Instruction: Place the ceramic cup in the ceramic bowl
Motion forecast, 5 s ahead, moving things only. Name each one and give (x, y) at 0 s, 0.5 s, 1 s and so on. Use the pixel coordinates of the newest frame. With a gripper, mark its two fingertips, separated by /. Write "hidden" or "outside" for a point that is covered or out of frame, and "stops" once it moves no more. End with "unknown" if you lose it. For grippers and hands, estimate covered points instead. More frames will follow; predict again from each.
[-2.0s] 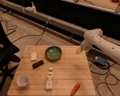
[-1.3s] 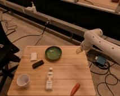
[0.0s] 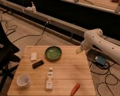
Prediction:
robot's right gripper: (78, 54)/(87, 51) (71, 55)/(80, 51) (57, 62)/(65, 55) (49, 69)/(56, 60) (50, 68)/(57, 61) (41, 67)/(48, 59) (30, 69)/(37, 60) (24, 75)/(31, 64) (25, 75)/(31, 64) (22, 79)/(29, 70) (24, 82)/(27, 77)

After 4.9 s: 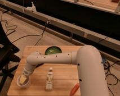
white ceramic cup: (23, 81) (25, 80) (33, 70) (43, 59) (48, 52) (48, 49) (48, 46) (48, 45) (50, 47) (52, 49) (54, 50)
robot's right gripper: (22, 83)/(27, 76) (29, 77)/(30, 76) (36, 68)/(37, 68) (48, 56)/(48, 56) (52, 52)/(52, 52) (52, 51)/(53, 51) (52, 46)/(52, 46) (52, 45)/(53, 45) (53, 46)/(54, 46) (55, 50)/(58, 49) (54, 50)/(62, 49)

